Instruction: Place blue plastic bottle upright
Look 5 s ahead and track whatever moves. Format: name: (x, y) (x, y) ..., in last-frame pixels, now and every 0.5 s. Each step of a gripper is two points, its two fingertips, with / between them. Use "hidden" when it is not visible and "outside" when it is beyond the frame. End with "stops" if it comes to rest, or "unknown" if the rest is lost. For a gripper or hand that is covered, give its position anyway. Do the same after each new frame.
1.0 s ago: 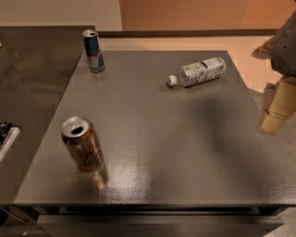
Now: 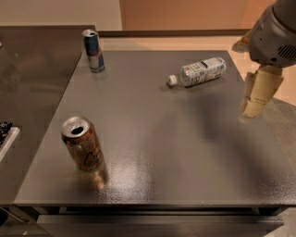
clear plastic bottle with blue label: (199, 73) (199, 73) (199, 73) (199, 73) (199, 73) (199, 73) (199, 73) (199, 72) (200, 69) (198, 65) (191, 59)
robot gripper: (245, 120)/(233, 48) (230, 111)/(217, 46) (218, 102)/(203, 46) (212, 98)/(195, 47) (206, 94)/(188, 48) (204, 92)/(185, 49) (202, 90)/(182, 50) (198, 86)/(183, 57) (194, 81)/(188, 62) (192, 76)/(185, 59) (185, 69)/(179, 53)

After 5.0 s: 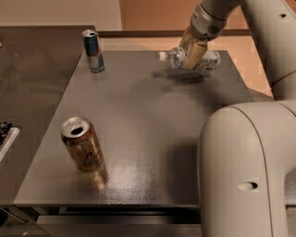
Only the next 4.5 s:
clear plastic bottle with blue label: (191, 59) (189, 55) (190, 51) (190, 53) (187, 61) (184, 61) (180, 59) (177, 58) stops
robot gripper: (185, 69)/(179, 53) (181, 63)/(177, 47) (179, 56)/(179, 41) (180, 57)/(179, 42) (179, 64)/(179, 49) (176, 64)/(177, 49) (174, 60)/(176, 47) (172, 59)/(174, 46) (171, 61)/(174, 49) (171, 61)/(174, 49)

